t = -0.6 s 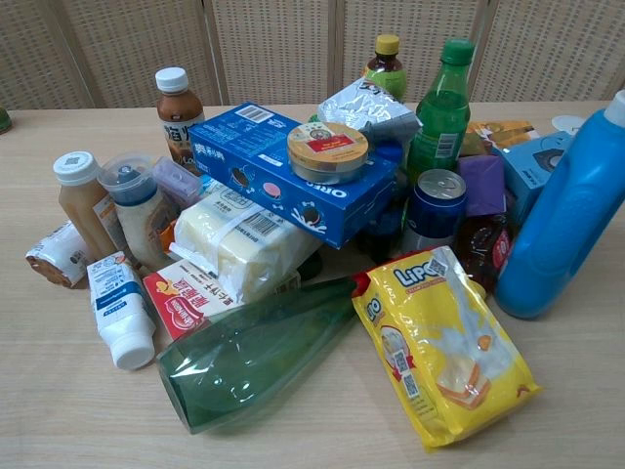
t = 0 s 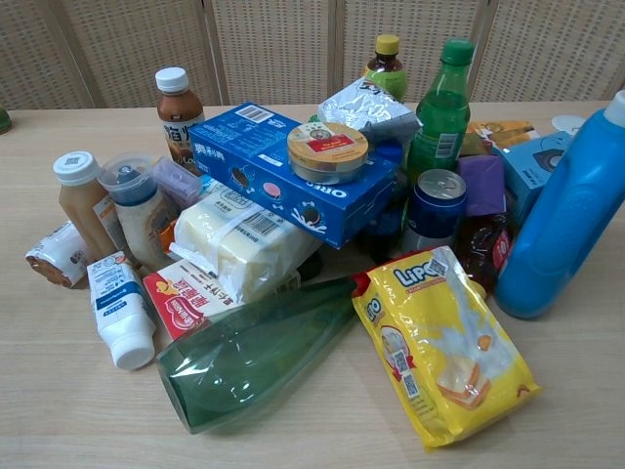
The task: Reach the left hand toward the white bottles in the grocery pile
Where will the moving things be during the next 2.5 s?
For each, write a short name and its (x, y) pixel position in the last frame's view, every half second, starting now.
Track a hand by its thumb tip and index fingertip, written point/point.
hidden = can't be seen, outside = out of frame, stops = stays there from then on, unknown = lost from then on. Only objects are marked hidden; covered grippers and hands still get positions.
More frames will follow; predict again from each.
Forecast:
beige drink bottle with white cap: (98, 212) (98, 212) (98, 212) (96, 213) (59, 114) hidden
left robot hand: outside (11, 207)/(55, 87) (61, 230)/(102, 120) (95, 231)/(112, 161) (48, 133)/(60, 65) outside

